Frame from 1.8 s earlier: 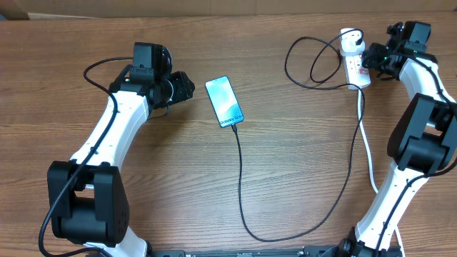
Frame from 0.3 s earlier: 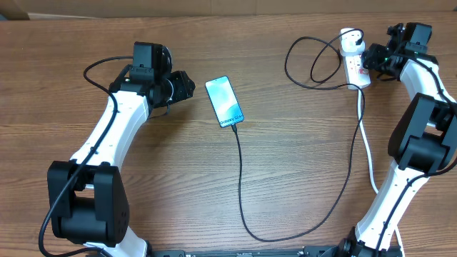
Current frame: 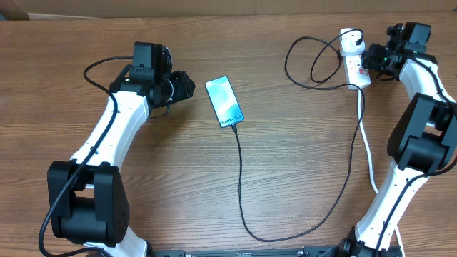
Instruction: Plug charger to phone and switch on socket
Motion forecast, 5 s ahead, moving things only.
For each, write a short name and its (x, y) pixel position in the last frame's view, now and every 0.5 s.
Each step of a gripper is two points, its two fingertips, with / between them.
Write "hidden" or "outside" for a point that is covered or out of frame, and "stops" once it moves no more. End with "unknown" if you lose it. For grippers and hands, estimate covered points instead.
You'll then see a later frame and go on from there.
robot's right gripper: (362, 57)/(376, 62) (361, 58)/(377, 63) (361, 58)/(380, 64) (365, 47)/(388, 55) (366, 46)/(391, 57) (420, 30)/(449, 49) (431, 27)/outside (376, 35)/(403, 52) (371, 50)/(395, 69) (369, 54)/(392, 74) (361, 57)/(384, 76)

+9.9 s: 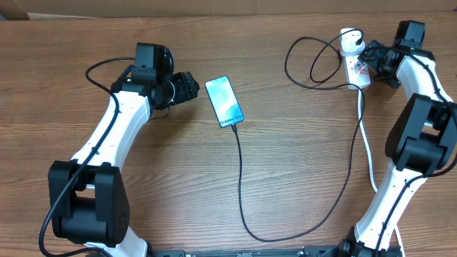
robot's right gripper: (362, 56)/(386, 75) (363, 55)/(387, 73) (363, 55)/(387, 73) (363, 56)/(386, 74) (362, 57)/(385, 76) (362, 59)/(385, 78) (361, 58)/(385, 76) (362, 56)/(387, 74) (418, 42)/(446, 67) (433, 61)/outside (431, 91)/outside

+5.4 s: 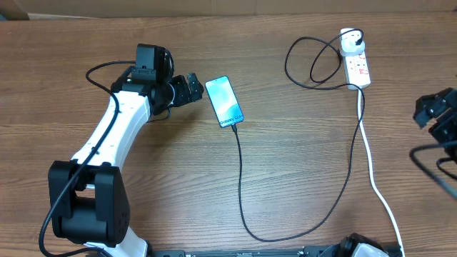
robot's left gripper: (171, 100)/(200, 89) (171, 100)/(200, 89) (171, 100)/(200, 89) (124, 92)/(161, 79) (89, 100)/(130, 86) (86, 137)/(123, 125) (89, 149)/(124, 137) (97, 151)/(130, 139) (107, 158)/(140, 145) stops
robot's right gripper: (420, 105)/(456, 139) (397, 125)/(429, 157) (391, 132)/(424, 164) (395, 125)/(430, 155) (384, 115)/(428, 130) (351, 133)/(391, 137) (330, 140)/(369, 137) (330, 141)/(368, 137) (326, 142)/(364, 136) (322, 146)/(359, 141) (325, 144)/(362, 142)

